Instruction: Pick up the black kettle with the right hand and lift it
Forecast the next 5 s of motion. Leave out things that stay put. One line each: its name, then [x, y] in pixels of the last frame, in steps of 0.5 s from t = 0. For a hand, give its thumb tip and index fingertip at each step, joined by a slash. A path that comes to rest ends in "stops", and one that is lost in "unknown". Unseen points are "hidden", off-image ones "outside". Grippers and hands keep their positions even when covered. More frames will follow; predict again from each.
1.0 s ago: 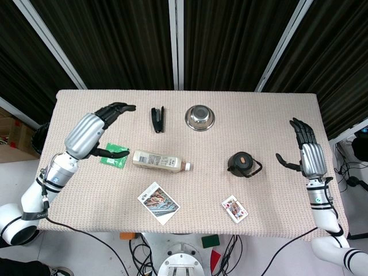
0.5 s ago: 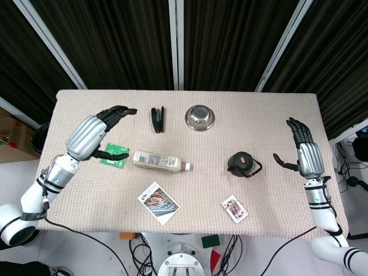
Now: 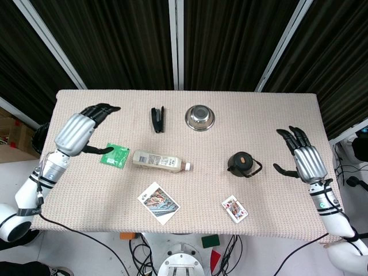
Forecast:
left hand: [113, 148]/[120, 108] [96, 150]/[96, 112] [93, 155]/[94, 118] [92, 157]/[94, 121] [91, 159]/[95, 122] [91, 159]/[94, 123] [91, 160]/[95, 124] [93, 160]/[97, 125] stops
right hand: [274, 164]/[277, 131] [272, 190]/[261, 153] [267, 194]/[252, 159] [260, 193]/[250, 160] [255, 196]/[246, 166] [252, 197]/[244, 170] [251, 195]/[244, 171] [251, 194]/[243, 171] [250, 196]/[247, 177] [251, 197]/[252, 183] [251, 197]/[255, 186]

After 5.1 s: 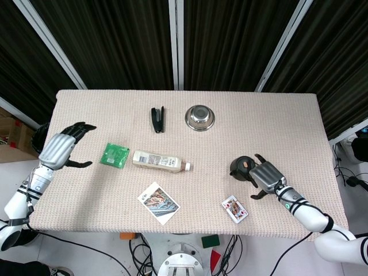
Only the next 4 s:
black kettle: [245, 169] [246, 173] [248, 171] [247, 166] [248, 166] [247, 162] [248, 153] [247, 150] [247, 150]
right hand: [251, 197]/[256, 187] [246, 189]/[242, 176] [247, 170]/[244, 166] [251, 157]/[249, 161] [250, 154]/[250, 159] [247, 150]/[248, 156] [242, 146]/[245, 150] [238, 143]/[241, 148] [238, 143]/[241, 148]

